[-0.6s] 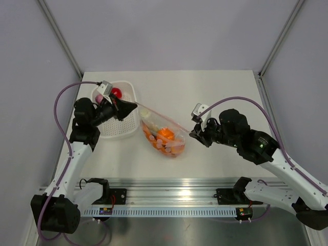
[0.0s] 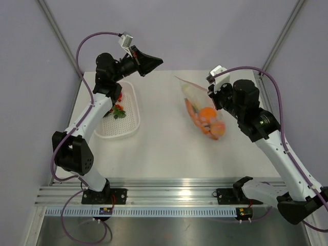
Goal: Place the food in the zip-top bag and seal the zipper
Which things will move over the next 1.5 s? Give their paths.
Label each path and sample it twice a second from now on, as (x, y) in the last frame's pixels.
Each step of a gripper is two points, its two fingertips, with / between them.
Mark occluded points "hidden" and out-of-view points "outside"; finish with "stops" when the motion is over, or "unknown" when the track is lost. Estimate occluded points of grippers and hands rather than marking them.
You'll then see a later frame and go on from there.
clear zip-top bag with food: (203, 111) (220, 134) (231, 148) (231, 148)
robot's left gripper: (162, 60)/(162, 60) (145, 69)/(150, 70) (131, 80)/(141, 85) (118, 112)/(133, 116)
robot's right gripper: (209, 91)/(210, 91) (192, 128)/(203, 117) (193, 115)/(209, 109) (202, 103)/(221, 106)

